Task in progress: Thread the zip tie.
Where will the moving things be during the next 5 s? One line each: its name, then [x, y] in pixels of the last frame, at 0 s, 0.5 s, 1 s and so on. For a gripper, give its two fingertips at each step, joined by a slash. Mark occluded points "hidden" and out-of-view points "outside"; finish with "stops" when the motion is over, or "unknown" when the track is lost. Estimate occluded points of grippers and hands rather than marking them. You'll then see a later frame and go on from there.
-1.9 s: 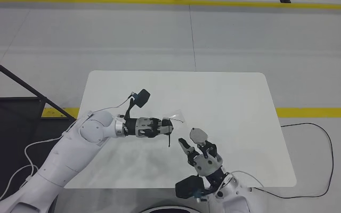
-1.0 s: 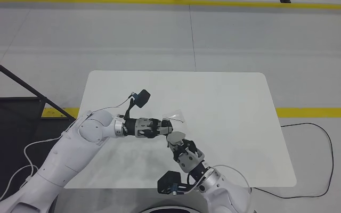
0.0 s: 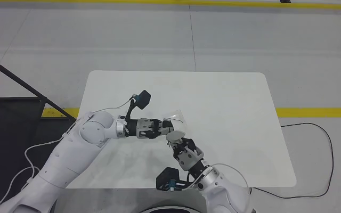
black zip tie: [169, 133] [169, 133] [169, 132] [169, 132] [167, 127] [166, 125] [166, 128] stops
black zip tie: [169, 135] [170, 134] [170, 133] [170, 132] [169, 128] [168, 127] [168, 129] stops
robot's left gripper: [175, 129]/[175, 129] [174, 130]/[174, 130] [174, 126]/[174, 127] [175, 128]/[175, 129] [171, 121]/[171, 122] stops
robot's right gripper: [168, 133]/[168, 132] [168, 131]/[168, 131] [166, 135]/[166, 135] [167, 132]/[168, 132] [164, 151]/[183, 127] [167, 163]/[195, 127] [163, 166]/[179, 128] [163, 153]/[177, 122] [164, 138]/[168, 130] [166, 137]/[169, 130] [167, 133]/[167, 133]

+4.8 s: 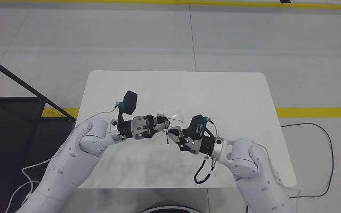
black zip tie: [166, 128] [163, 131] [163, 131] [164, 131] [164, 132] [163, 132] [163, 132] [162, 128] [160, 129] [159, 134] [160, 130]
black zip tie: [168, 130] [169, 129] [169, 129] [170, 129] [170, 130] [169, 131] [168, 131] [167, 133] [167, 141] [168, 152] [169, 147]
robot's left gripper: [170, 122]/[170, 122] [170, 116]/[170, 125] [155, 104]/[155, 130] [152, 104]/[149, 125] [157, 108]/[153, 121] [163, 113]/[161, 121] [162, 114]/[161, 117] [160, 113]/[160, 113] [157, 107]/[157, 107] [153, 104]/[153, 104] [157, 105]/[154, 111]
robot's right gripper: [167, 133]/[167, 133] [168, 133]/[168, 133] [171, 134]/[171, 134] [171, 138]/[171, 137] [169, 135]/[170, 135] [168, 135]/[168, 135] [168, 136]/[168, 136] [168, 138]/[168, 138] [170, 148]/[170, 148] [170, 158]/[170, 157] [173, 148]/[173, 148]

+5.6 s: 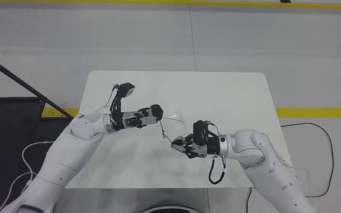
black zip tie: [161, 125] [162, 124] [162, 122] [160, 120] [161, 118] [173, 106] [180, 102] [177, 110] [176, 111] [175, 112] [171, 114]
black zip tie: [170, 142] [171, 141] [172, 139] [172, 138] [173, 137] [179, 125] [183, 117] [181, 123] hidden hidden hidden
robot's left gripper: [162, 110]/[154, 121] [164, 112]/[162, 117] [163, 114]/[163, 115] [159, 110]/[159, 110] [157, 109]/[157, 109] [159, 106]/[155, 114] [140, 96]/[134, 102] stops
robot's right gripper: [171, 146]/[171, 145] [171, 143]/[171, 143] [171, 143]/[171, 143] [172, 143]/[172, 143] [174, 148]/[174, 148] [173, 138]/[173, 138] [192, 122]/[192, 121] [189, 127]/[190, 127] [190, 130]/[190, 129] [187, 129]/[187, 128] [182, 133]/[186, 127]

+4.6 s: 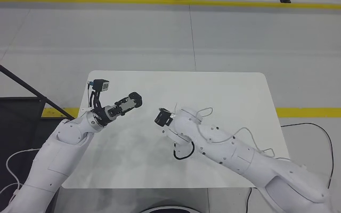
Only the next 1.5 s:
black zip tie: [175, 112] [170, 114] [169, 119] [169, 119]
robot's right gripper: [186, 130]/[187, 127] [182, 134]/[186, 127] [178, 138]/[186, 124] [169, 138]/[193, 110]

